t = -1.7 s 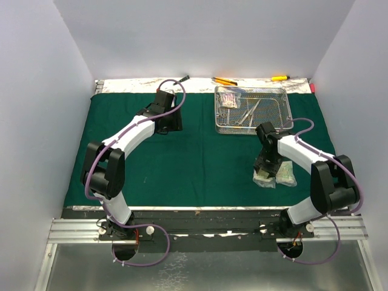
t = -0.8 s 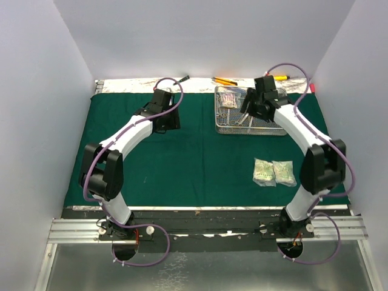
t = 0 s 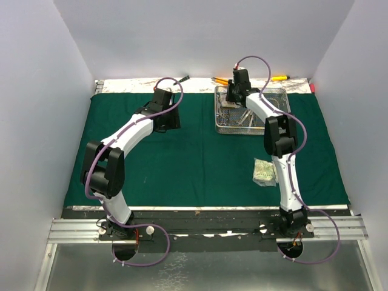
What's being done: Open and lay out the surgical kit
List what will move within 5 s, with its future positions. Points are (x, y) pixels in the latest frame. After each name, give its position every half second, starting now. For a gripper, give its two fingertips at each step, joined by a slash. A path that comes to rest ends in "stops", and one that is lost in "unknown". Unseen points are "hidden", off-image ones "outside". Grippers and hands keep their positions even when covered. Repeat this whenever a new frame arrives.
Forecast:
clear packet with pink-purple contents: (230, 100) (234, 97) (238, 109) (232, 154) (242, 159) (246, 173) (243, 175) (241, 176) (241, 176) (243, 173) (244, 170)
robot's left gripper: (166, 127)/(178, 126) (166, 126)/(178, 125) (166, 124)/(178, 123) (167, 125)/(179, 124) (166, 129)/(178, 127) (166, 136)/(177, 134) (166, 139)/(178, 138) stops
robot's right gripper: (227, 98)/(231, 98) (231, 95)/(231, 95) (236, 104)/(236, 104) (237, 150)/(237, 150) (246, 157)/(246, 157) (252, 173)/(252, 173) (248, 157)/(254, 172) (241, 161)/(249, 165) (237, 171)/(248, 175) (240, 169)/(253, 172) (236, 145)/(254, 148)

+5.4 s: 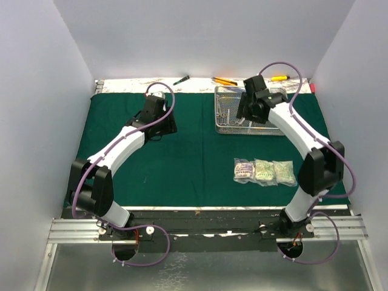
thin steel tweezers: (246, 115) (246, 115) (246, 115) (249, 113) (238, 112) (218, 144) (214, 163) (213, 167) stops
robot's left gripper: (164, 130)/(176, 128) (166, 118)/(178, 117) (168, 115)/(180, 114) (168, 115)/(180, 114) (167, 114)/(179, 113) (162, 129)/(174, 127) (159, 137)/(172, 135) (158, 136)/(171, 133) (157, 127)/(169, 125) (160, 126)/(172, 124) (162, 124)/(174, 122)
robot's right gripper: (242, 117)/(256, 120) (250, 106)/(257, 108) (249, 107)/(253, 108) (252, 104)/(252, 104) (247, 86)/(247, 86) (216, 136)/(216, 136) (211, 156)/(211, 156) (207, 142)/(213, 142) (253, 108)/(259, 110) (256, 120)/(259, 121) (257, 123)/(257, 123)

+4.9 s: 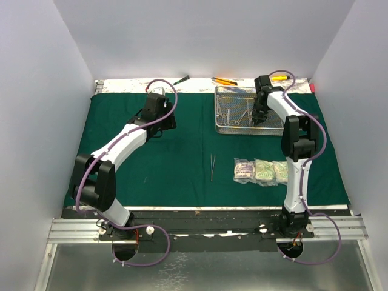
thin steel tweezers: (252, 117) (254, 110) (231, 109) (209, 138) (203, 155) (202, 162) (202, 164) stops
robot's left gripper: (162, 124)/(174, 122) (162, 123)/(174, 122) (163, 123)/(175, 121) (162, 132)/(174, 130) (158, 139)/(170, 136) (157, 142)/(168, 138) (155, 141)/(167, 138) (161, 141)/(172, 138) (166, 141)/(176, 139) (168, 134)/(179, 133) (169, 132)/(180, 131)
robot's right gripper: (256, 123)/(257, 123) (260, 114)/(260, 114) (232, 107)/(232, 107) (208, 141)/(208, 141) (208, 159)/(208, 159) (205, 166)/(205, 166) (203, 150)/(211, 151) (244, 106)/(250, 108) (249, 110)/(253, 111) (252, 114)/(255, 115) (253, 116)/(255, 116)

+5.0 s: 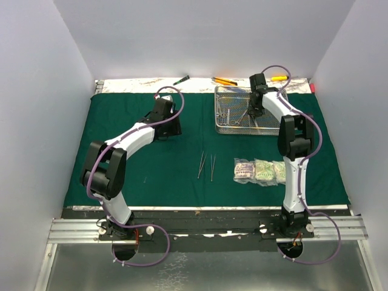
flat-handled steel tweezers: (255, 118) (257, 112) (241, 107) (224, 107) (219, 112) (222, 114) (225, 109) (225, 106) (208, 136) (190, 165) (189, 169)
robot's left gripper: (169, 132)/(180, 131) (173, 121)/(183, 120) (189, 109)/(199, 109) (211, 124)/(220, 126) (218, 127)/(222, 127) (223, 126)/(223, 126) (229, 116)/(229, 116) (224, 118)/(227, 114) (162, 141)/(174, 137) (142, 153)/(154, 147) (142, 155)/(154, 149)
robot's right gripper: (253, 116)/(255, 116) (259, 112)/(259, 112) (248, 90)/(248, 90) (223, 97)/(223, 97) (220, 102)/(220, 102) (218, 101)/(226, 110) (221, 96)/(225, 98) (219, 94)/(219, 94) (190, 143)/(190, 143) (189, 163)/(189, 163) (188, 163)/(191, 163)

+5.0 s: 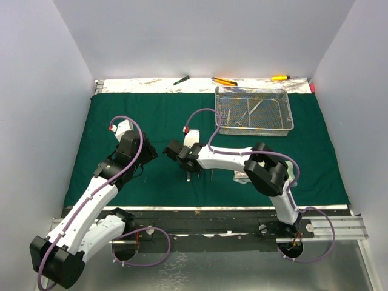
flat-handled steel tweezers: (189, 169) (189, 169) (189, 169) (191, 169) (192, 169) (193, 169) (184, 158) (183, 158) (184, 158) (188, 162) (189, 165)
robot's left gripper: (142, 155)/(154, 149) (142, 155)/(154, 149) (147, 174)/(155, 170) (149, 182)/(153, 179) (149, 182)/(153, 179) (151, 174)/(159, 170) (175, 159)/(184, 156) (183, 161)/(184, 160) (185, 162)/(185, 162) (192, 163)/(192, 163) (190, 169)/(190, 169)
robot's right gripper: (187, 163)/(191, 163) (184, 159)/(189, 159) (187, 159)/(189, 158) (191, 158)/(191, 158) (191, 159)/(193, 159) (193, 159)/(193, 159) (180, 149)/(180, 149) (179, 149)/(179, 149) (181, 147)/(188, 148) (212, 153)/(220, 155) (216, 159)/(223, 161)

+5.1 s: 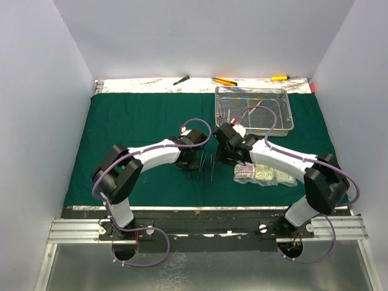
flat-handled steel tweezers: (189, 165) (188, 166) (188, 165) (188, 158) (188, 158) (189, 158) (188, 158) (189, 164) stops
robot's left gripper: (189, 169)/(190, 169) (186, 170)/(190, 170) (189, 169)/(189, 169) (189, 162)/(189, 162) (189, 161)/(189, 161) (188, 162)/(188, 162) (187, 162)/(189, 162) (176, 168)/(183, 167) (169, 175)/(174, 174) stops
robot's right gripper: (216, 159)/(223, 161) (216, 159)/(222, 161) (211, 159)/(216, 161) (193, 154)/(200, 156) (187, 151)/(190, 152) (189, 154)/(191, 155) (188, 154)/(188, 154) (190, 160)/(190, 160) (191, 161)/(193, 161) (192, 161)/(200, 161) (198, 168)/(203, 168)

